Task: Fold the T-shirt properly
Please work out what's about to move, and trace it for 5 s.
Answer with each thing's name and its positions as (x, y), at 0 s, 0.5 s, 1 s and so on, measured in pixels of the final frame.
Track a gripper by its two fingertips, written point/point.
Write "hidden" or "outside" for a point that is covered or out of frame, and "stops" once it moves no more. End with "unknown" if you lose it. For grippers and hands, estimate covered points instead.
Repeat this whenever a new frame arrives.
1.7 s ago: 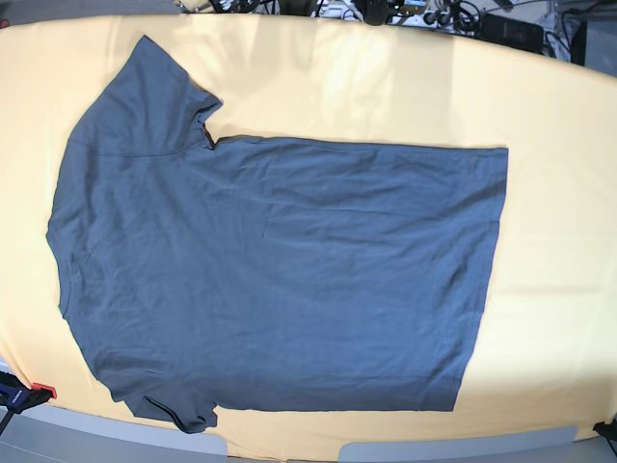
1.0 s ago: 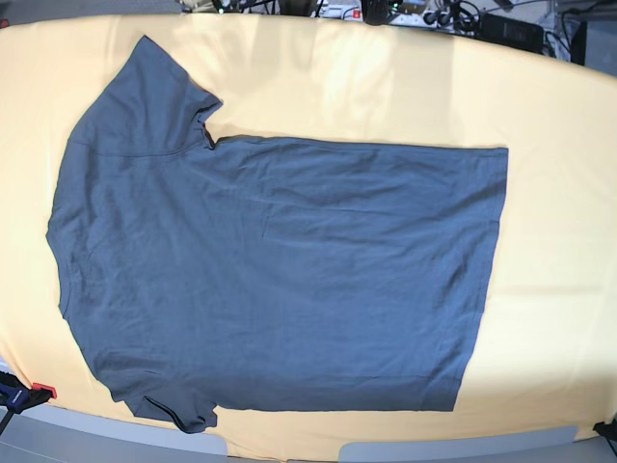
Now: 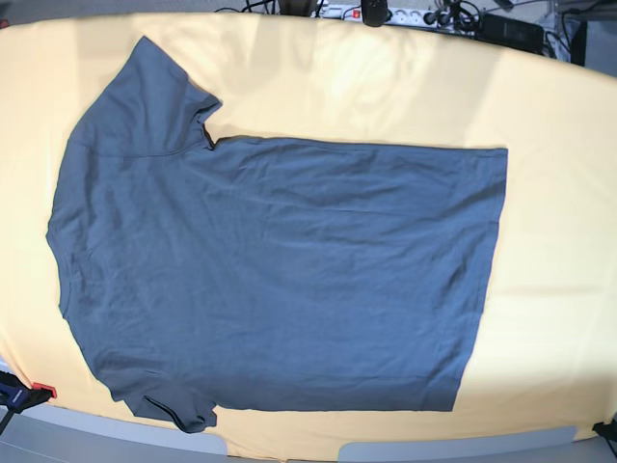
blue T-shirt: (256, 262) (256, 262) (256, 262) (256, 262) (256, 262) (256, 262) (256, 263) (256, 263) (256, 263) (256, 263) (253, 249)
robot's left gripper: outside outside (497, 35)/(495, 34) (507, 75)/(506, 74) (519, 159)/(518, 157) (514, 172)/(507, 133) (483, 185)/(480, 150) (479, 188)/(479, 185) (478, 188)/(477, 186) (478, 188)/(478, 186) (487, 178)/(487, 175)
robot's right gripper: outside outside outside (119, 33)/(118, 34) (147, 96)/(145, 97) (148, 98)/(146, 99) (148, 97)/(146, 98) (159, 85)/(149, 93) (184, 52)/(162, 74) (166, 69)/(150, 84) (99, 89)/(97, 91)

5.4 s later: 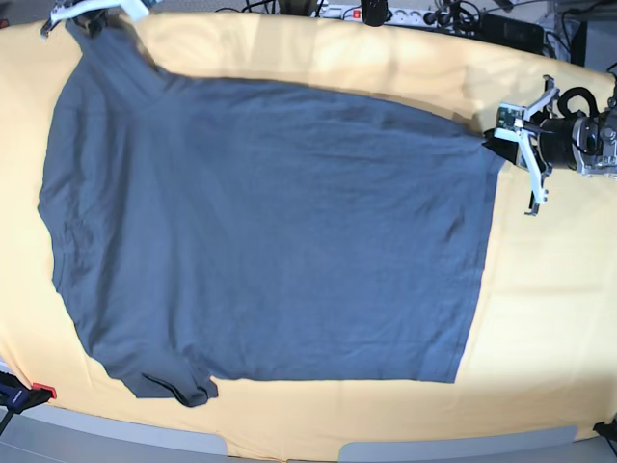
blue T-shirt: (249, 230) (248, 210) (247, 203) (249, 221) (248, 249) (249, 256) (250, 260) stops
robot's left gripper: (483, 149)/(484, 146) (478, 99)/(479, 96) (483, 86)/(483, 83) (479, 135)/(479, 132) (475, 211)/(475, 208) (480, 255)/(479, 252) (471, 229)/(470, 226) (470, 262)/(464, 240) (457, 233)/(448, 180) (466, 181)/(462, 132) (478, 217)/(468, 171)
robot's right gripper: (94, 28)/(92, 30) (88, 5)/(85, 7) (69, 33)/(67, 35) (41, 115)/(38, 117) (76, 185)/(74, 187) (91, 229)/(88, 231) (88, 266)/(86, 268) (100, 270)/(83, 281) (135, 235)/(108, 264) (141, 189)/(115, 218) (138, 195)/(110, 222)

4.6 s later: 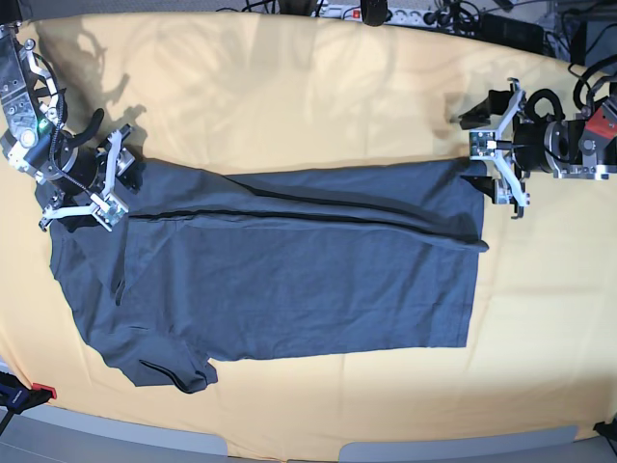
blue T-shirt: (251, 262) (251, 262) (251, 262) (251, 262) (251, 262) (251, 263) (252, 264) (252, 263) (254, 257) (258, 245) (262, 233)
robot's left gripper: (463, 182)/(461, 133) (475, 207)/(469, 177) (462, 177)/(460, 142) (467, 199)/(462, 160) (465, 199)/(464, 194) (465, 198)/(465, 195) (483, 199)/(482, 197) (481, 198)/(481, 196) (495, 173)/(495, 170) (491, 159)/(491, 156) (490, 154)/(490, 151)
robot's right gripper: (140, 194)/(113, 221) (142, 173)/(116, 202) (126, 165)/(100, 192) (131, 159)/(105, 186) (129, 162)/(102, 188) (117, 152)/(94, 180) (66, 153)/(46, 182) (55, 172)/(53, 174) (39, 181)/(37, 183) (45, 162)/(43, 165) (72, 160)/(70, 163)

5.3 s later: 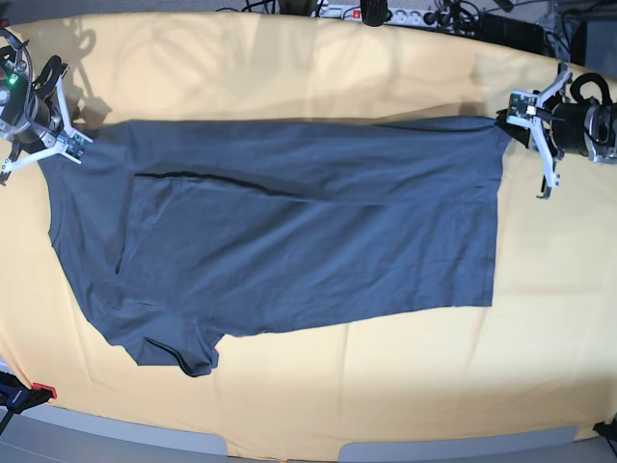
blue T-shirt: (264, 225) (265, 213) (261, 191) (252, 173) (252, 171) (254, 167) stops
robot's left gripper: (498, 127)/(498, 125) (492, 113)/(493, 110) (483, 104)/(483, 102) (473, 88)/(473, 85) (477, 63)/(478, 60) (501, 81)/(502, 79) (504, 82)/(509, 48) (507, 164)/(504, 125) (568, 271)/(551, 266) (494, 248)/(482, 250) (463, 242)/(462, 242)
robot's right gripper: (57, 136)/(55, 139) (54, 124)/(52, 127) (34, 93)/(32, 96) (30, 79)/(28, 81) (39, 75)/(37, 78) (45, 72)/(43, 75) (68, 36)/(46, 69) (32, 94)/(5, 127) (22, 111)/outside (20, 118)/outside (20, 118)/outside

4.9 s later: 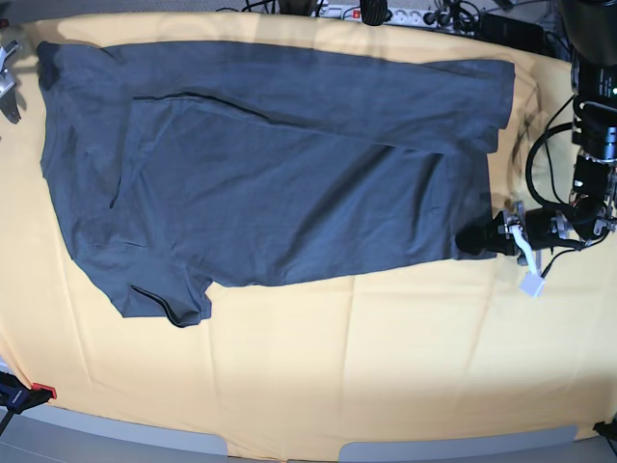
blue T-shirt: (255, 163) (263, 177) (263, 177) (262, 177) (262, 177) (262, 177) (262, 177) (262, 182) (263, 198) (264, 216) (262, 212)
robot's left gripper: (461, 240)/(460, 240) (468, 300)/(467, 300) (452, 298)/(451, 298) (452, 295)/(450, 295) (452, 295)/(451, 295) (452, 295)/(451, 295) (452, 293)/(451, 293) (455, 295)/(454, 295) (463, 307)/(462, 306) (460, 341)/(459, 341) (463, 304)/(461, 303)
robot's right gripper: (20, 118)/outside (26, 129)/outside (57, 220)/(22, 243) (98, 292)/(74, 290) (103, 269)/(81, 262) (117, 275)/(96, 271) (106, 260)/(83, 257) (107, 278)/(105, 278) (91, 306)/(89, 306) (87, 320)/(85, 320) (87, 288)/(84, 289)

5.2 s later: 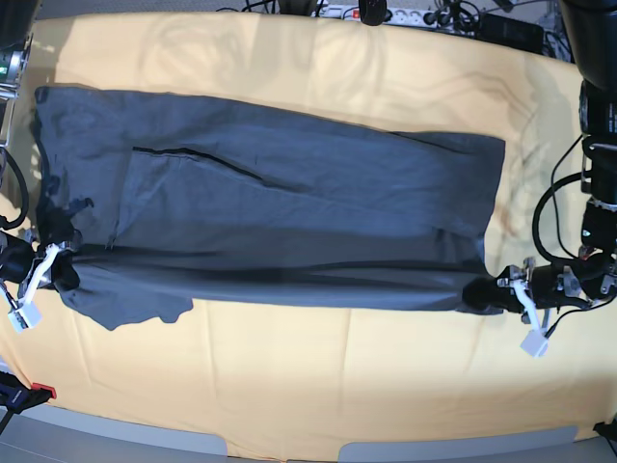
blue T-shirt: (260, 206) (255, 191) (249, 184) (244, 176) (243, 176) (243, 176) (243, 176) (243, 176) (244, 175) (246, 173) (248, 171)
robot's left gripper: (469, 303)/(468, 303) (486, 270)/(485, 270) (479, 266)/(478, 265) (477, 208)/(477, 207) (474, 189)/(468, 181) (478, 194)/(464, 174) stops
robot's right gripper: (79, 289)/(77, 290) (76, 265)/(74, 266) (77, 265)/(75, 265) (76, 264)/(74, 265) (82, 262)/(75, 265) (81, 292)/(57, 299) (105, 287)/(79, 284) (135, 289)/(113, 287) (132, 299)/(130, 299) (138, 247)/(136, 249) (145, 152)/(143, 155)

